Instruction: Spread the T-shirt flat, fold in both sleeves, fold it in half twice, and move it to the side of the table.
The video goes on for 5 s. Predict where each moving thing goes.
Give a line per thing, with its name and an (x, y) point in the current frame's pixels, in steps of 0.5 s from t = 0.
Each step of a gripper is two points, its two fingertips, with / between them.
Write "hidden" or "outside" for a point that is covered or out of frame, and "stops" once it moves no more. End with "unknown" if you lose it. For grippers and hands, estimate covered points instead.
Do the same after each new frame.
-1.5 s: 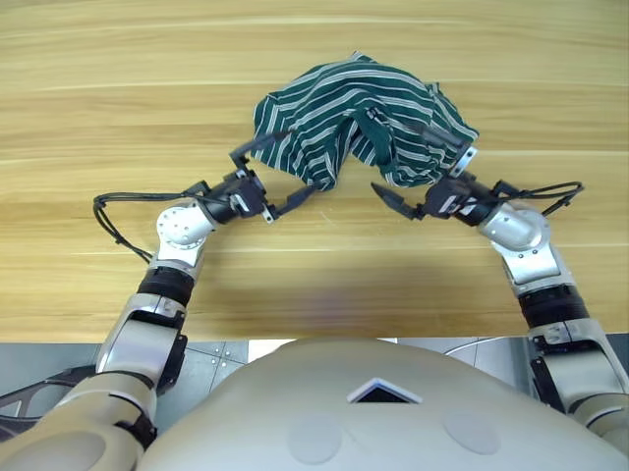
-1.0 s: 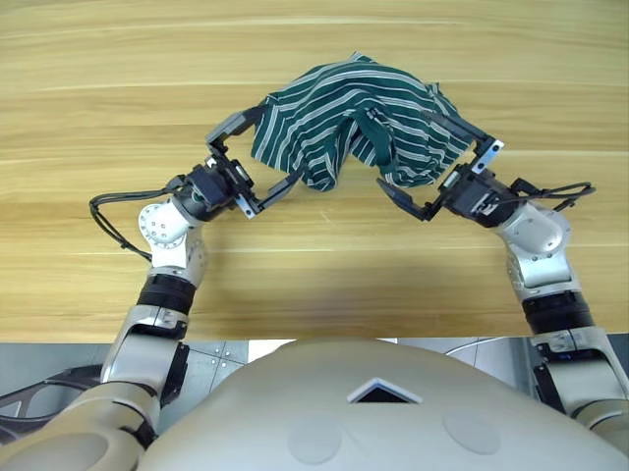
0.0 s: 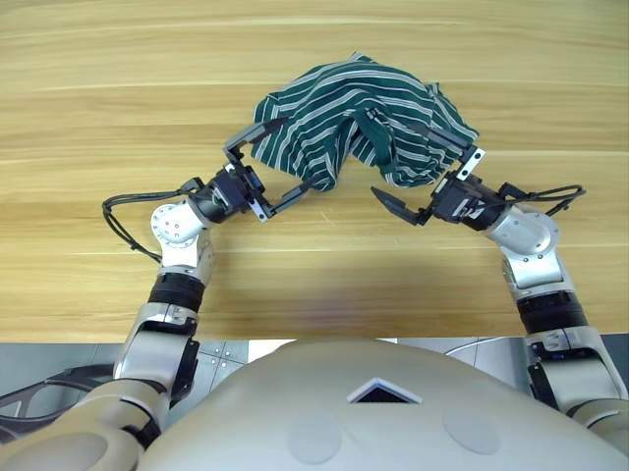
green striped T-shirt: (364, 121) (364, 120) (364, 120) (346, 128) (346, 130) (346, 130) (346, 131) (346, 132) (346, 132) (345, 136) (343, 147)
left gripper: (290, 118)/(321, 177) (305, 115)/(317, 167) (319, 112)/(313, 157) (262, 103)/(254, 149) (259, 111)/(255, 155) (265, 125)/(261, 167) (271, 138)/(267, 180) (277, 152)/(273, 192) (280, 169)/(278, 187) (258, 170)/(257, 175) (199, 147)/(197, 155)
right gripper: (406, 125)/(371, 186) (409, 114)/(377, 173) (413, 103)/(384, 160) (447, 122)/(420, 172) (454, 123)/(423, 178) (446, 130)/(420, 184) (438, 138)/(417, 191) (429, 145)/(414, 198) (421, 169)/(414, 196) (417, 183)/(415, 194) outside

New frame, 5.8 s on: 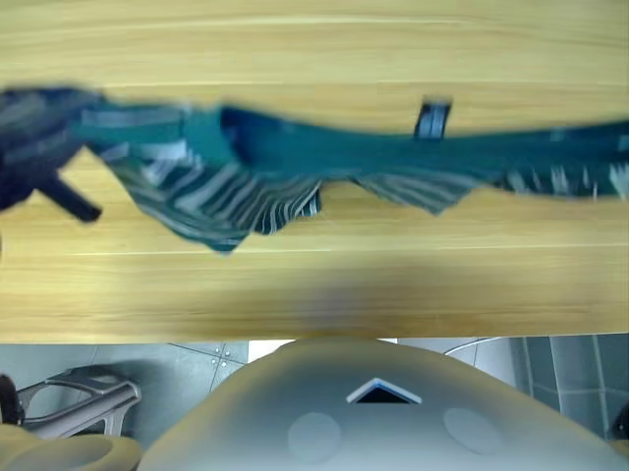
green striped T-shirt: (340, 165) hidden (362, 264) (350, 323) (310, 281) (381, 62) (371, 212) (359, 299) (356, 74) (351, 114) (347, 156)
left gripper: (103, 110)/(100, 122) outside (108, 244)/(104, 254) outside outside outside (150, 273)/(145, 281) (108, 337)/(103, 347) outside outside (232, 224)/(232, 228)

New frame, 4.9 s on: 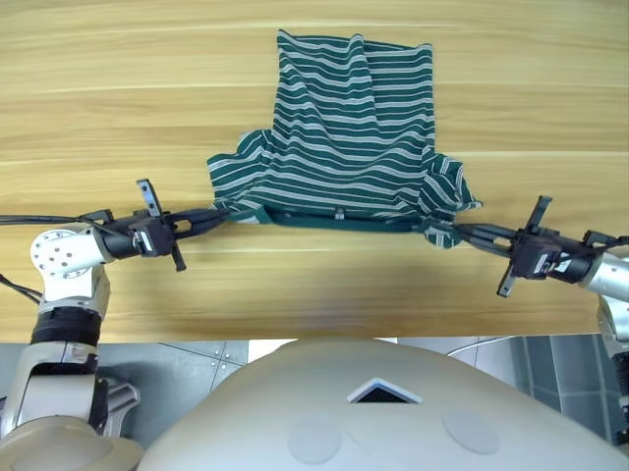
green striped T-shirt: (347, 147) (347, 192) (339, 207) (339, 207) (339, 207) (338, 207) (341, 207) (341, 213) (326, 221) (313, 221) (313, 221)
left gripper: (230, 211)/(230, 215) (242, 275)/(241, 279) (245, 289)/(245, 310) (244, 246)/(245, 293) (245, 147)/(248, 161) (252, 167)/(252, 175) (257, 180)/(256, 184) (258, 195)/(257, 199) (244, 211)/(243, 215) (232, 193)/(231, 197) (253, 165)/(252, 169)
right gripper: (438, 225)/(437, 229) (438, 293)/(438, 297) (441, 293)/(437, 318) (455, 242)/(443, 290) (445, 164)/(433, 200) (418, 181)/(413, 197) (415, 194)/(414, 198) (425, 203)/(424, 207) (402, 236)/(401, 240) (386, 275)/(386, 279) (382, 278)/(382, 282)

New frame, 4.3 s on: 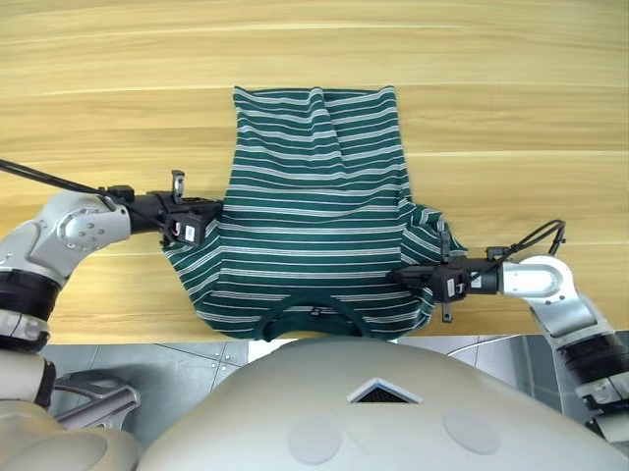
green striped T-shirt: (313, 222) (313, 221) (313, 220) (313, 220) (299, 217) (290, 215) (298, 220) (307, 226) (320, 225) (336, 221) (353, 217)
left gripper: (224, 204)/(223, 208) (244, 176)/(243, 180) (265, 148)/(264, 152) (285, 120)/(284, 125) (251, 116)/(250, 121) (226, 124)/(225, 129) (241, 175)/(240, 179) (256, 226)/(255, 230) (265, 246)/(263, 250) (270, 246)/(268, 250) (275, 246)/(273, 250)
right gripper: (387, 274)/(387, 278) (384, 277)/(384, 281) (380, 280)/(380, 284) (376, 283)/(376, 287) (377, 283)/(377, 287) (375, 266)/(375, 270) (365, 181)/(364, 185) (354, 96)/(353, 100) (372, 71)/(371, 75) (409, 87)/(409, 91) (446, 103)/(447, 107)

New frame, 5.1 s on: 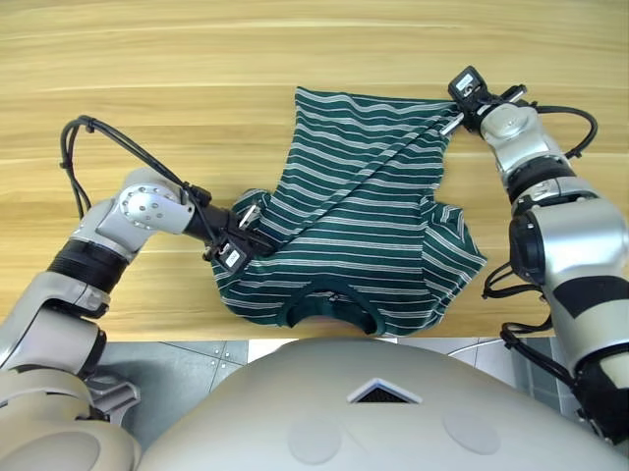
green striped T-shirt: (356, 216) (350, 219) (344, 222) (359, 224) (369, 226) (369, 226) (360, 217) (349, 206) stops
left gripper: (276, 246)/(274, 250) (273, 231)/(272, 235) (270, 216)/(269, 219) (287, 181)/(287, 184) (298, 154)/(298, 157) (312, 130)/(312, 134) (298, 116)/(298, 120) (277, 104)/(277, 108) (249, 145)/(249, 156) (219, 199)/(218, 219) (198, 238)/(197, 265)
right gripper: (453, 106)/(454, 110) (434, 176)/(435, 180) (416, 245)/(416, 249) (442, 255)/(441, 259) (458, 254)/(457, 258) (461, 240)/(459, 244) (458, 235)/(456, 239) (452, 232)/(450, 237) (450, 235)/(448, 240) (448, 238)/(446, 243) (445, 242)/(444, 247)

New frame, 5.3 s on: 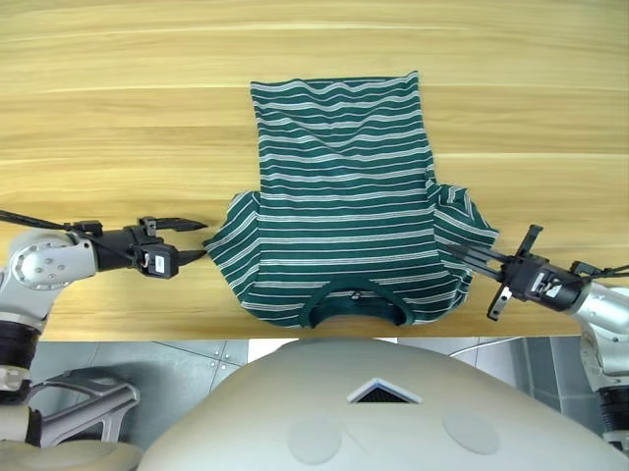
left gripper: (209, 226)/(207, 251) (213, 231)/(212, 246) (217, 236)/(216, 241) (231, 227)/(231, 230) (247, 215)/(247, 217) (281, 217)/(281, 221) (306, 218)/(305, 222) (309, 234)/(308, 237) (316, 226)/(313, 254) (263, 203)/(266, 255) (258, 221)/(263, 279)

